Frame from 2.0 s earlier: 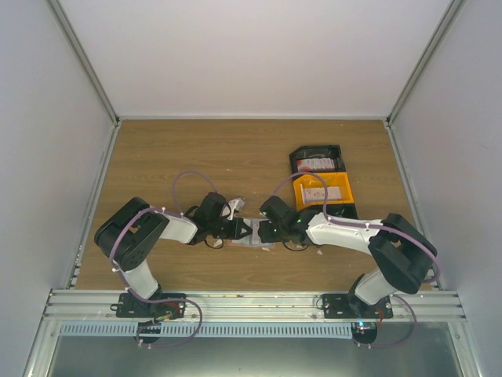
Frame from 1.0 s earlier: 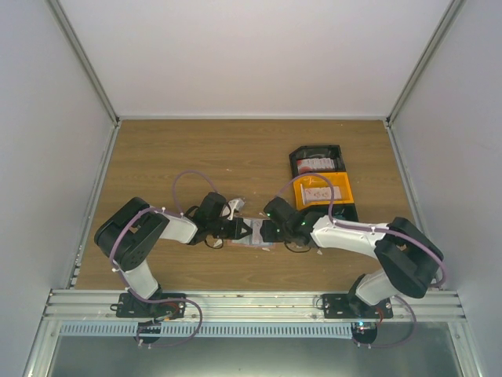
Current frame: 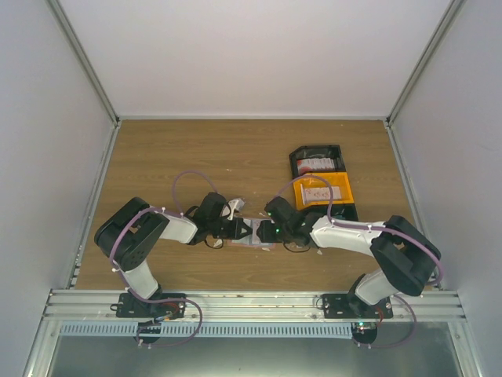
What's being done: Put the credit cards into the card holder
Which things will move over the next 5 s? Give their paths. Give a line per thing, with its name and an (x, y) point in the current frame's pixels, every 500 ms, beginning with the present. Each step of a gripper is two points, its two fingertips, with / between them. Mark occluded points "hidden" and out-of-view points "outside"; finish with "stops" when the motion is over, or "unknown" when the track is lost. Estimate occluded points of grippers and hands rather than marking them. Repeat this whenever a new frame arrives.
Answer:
robot's left gripper: (251, 232)/(251, 232) (248, 233)/(250, 233) (255, 233)/(264, 235) (257, 229)/(268, 233) (262, 230)/(262, 231) (249, 234)/(250, 234) (246, 229)/(246, 229) (231, 226)/(239, 227) (219, 228)/(227, 228) (228, 238)/(230, 238) (240, 224)/(248, 224)
robot's right gripper: (258, 232)/(268, 232) (258, 226)/(267, 227) (284, 224)/(294, 227) (289, 227)/(299, 230) (290, 226)/(300, 229) (274, 224)/(283, 225) (259, 231)/(268, 231) (253, 232)/(261, 232) (255, 232)/(256, 232) (262, 222)/(263, 222) (269, 220)/(278, 221)

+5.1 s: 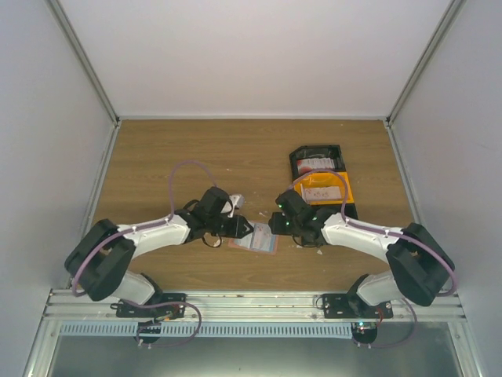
robot's left gripper: (246, 229)/(253, 230) (251, 241)/(255, 242) (253, 241)/(253, 241) (252, 236)/(254, 236) (254, 240)/(257, 240) (255, 239)/(256, 239) (253, 236)/(258, 236) (258, 240)/(258, 240) (257, 239)/(258, 240) (256, 241)/(260, 242) (260, 242)/(261, 242)
robot's right gripper: (270, 223)/(280, 224) (267, 229)/(277, 230) (267, 231)/(276, 233) (268, 231)/(276, 233) (267, 231)/(276, 233) (269, 231)/(278, 233) (270, 229)/(279, 231) (269, 230)/(278, 232) (273, 232)/(282, 234) stops

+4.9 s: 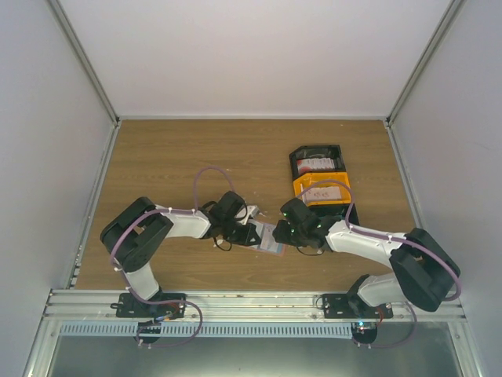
robot's left gripper: (259, 242)/(260, 242) (259, 240)/(261, 241) (263, 237)/(266, 237) (262, 239)/(264, 239) (263, 239)/(265, 239) (262, 237)/(267, 238) (254, 226)/(257, 227) (235, 217)/(241, 216) (246, 213)/(256, 215) (274, 220)/(282, 222) (291, 228)/(299, 230)
robot's right gripper: (274, 233)/(283, 235) (275, 234)/(284, 236) (275, 234)/(284, 236) (275, 234)/(284, 236) (275, 232)/(283, 234) (266, 228)/(275, 230) (258, 225)/(268, 227) (248, 224)/(259, 225) (295, 199)/(306, 202) (318, 221)/(333, 225) (307, 220)/(323, 224)

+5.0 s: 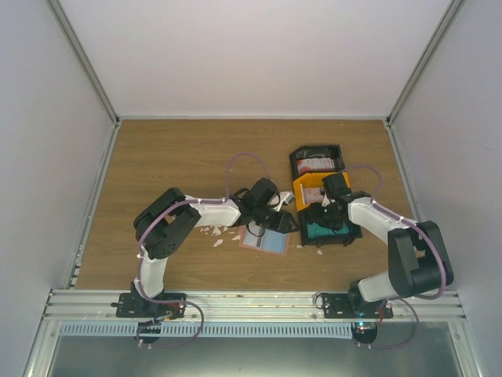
teal credit card with black stripe: (327, 225) (323, 225) (323, 225) (323, 225) (323, 225) (318, 219) (313, 209) (309, 201) (304, 204) (300, 206) (296, 210)
teal credit card with chip: (327, 225) (323, 225) (323, 225) (323, 225) (323, 225) (318, 219) (312, 209) (307, 202) (303, 205) (299, 207) (295, 211)
robot's left gripper: (291, 228)/(299, 230) (294, 229)/(299, 230) (294, 229)/(299, 230) (295, 229)/(299, 230) (295, 229)/(299, 230) (292, 222)/(301, 225) (297, 210)/(310, 215) (306, 202)/(308, 202) (301, 207)/(301, 208) (298, 207)/(298, 207) (293, 212)/(293, 213)
robot's right gripper: (307, 220)/(323, 224) (310, 221)/(317, 224) (306, 218)/(312, 220) (304, 221)/(311, 223) (308, 222)/(310, 223) (319, 214)/(320, 214) (321, 192)/(322, 193) (311, 197)/(312, 197) (309, 192)/(314, 191) (308, 195)/(311, 192) (307, 197)/(310, 192)

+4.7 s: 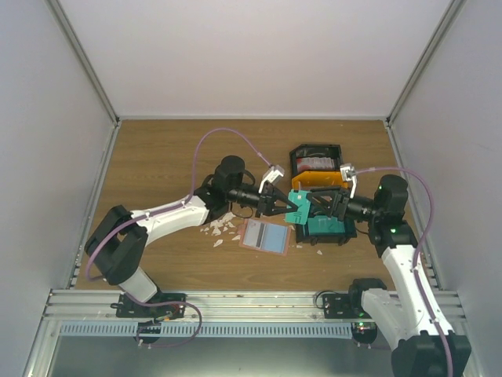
teal credit card with black stripe: (299, 207) (294, 211) (293, 213) (297, 207) (308, 200) (323, 200) (334, 200) (345, 202) (338, 205) (289, 221) (278, 225)
teal credit card with chip: (298, 207) (294, 212) (292, 214) (296, 208) (301, 202) (306, 205) (311, 212) (316, 220) (319, 225) (319, 225) hidden
robot's left gripper: (296, 208)/(296, 209) (293, 213)/(292, 214) (290, 216)/(290, 217) (294, 210)/(294, 210) (303, 201)/(303, 201) (309, 205)/(309, 205) (308, 207)/(308, 207) (316, 217)/(318, 217) (295, 214)/(307, 216) (259, 200)/(271, 201) (249, 214)/(261, 215)
robot's right gripper: (308, 196)/(311, 192) (307, 198)/(309, 193) (306, 200)/(308, 196) (305, 201)/(306, 199) (314, 192)/(314, 192) (328, 197)/(328, 197) (340, 198)/(340, 198) (353, 198)/(354, 198) (346, 201)/(346, 201) (293, 215)/(293, 215) (283, 215)/(283, 215)

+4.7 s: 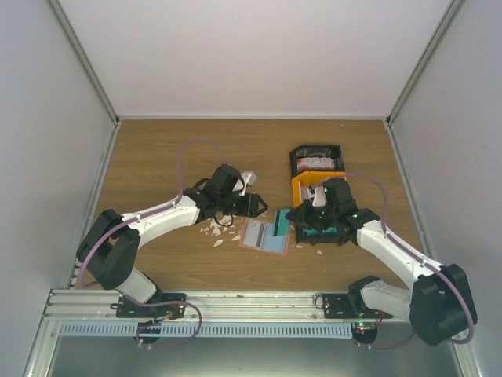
teal credit card with black stripe: (282, 222) (275, 228) (268, 233) (269, 235) (269, 235) (265, 234) (259, 234) stops
robot's left gripper: (255, 207)/(267, 208) (239, 225)/(251, 225) (235, 230)/(247, 230) (237, 236)/(245, 236) (236, 235)/(245, 236) (238, 235)/(245, 235) (240, 235)/(245, 235) (240, 235)/(245, 236) (241, 235)/(248, 236) (259, 219)/(270, 222) (284, 229)/(294, 231)
robot's right gripper: (287, 216)/(287, 216) (274, 224)/(275, 225) (273, 227)/(273, 227) (273, 229)/(273, 230) (276, 227)/(276, 227) (270, 228)/(271, 229) (265, 230)/(266, 230) (259, 229)/(260, 229) (262, 210)/(276, 215) (316, 204)/(334, 212) (312, 221)/(333, 226)

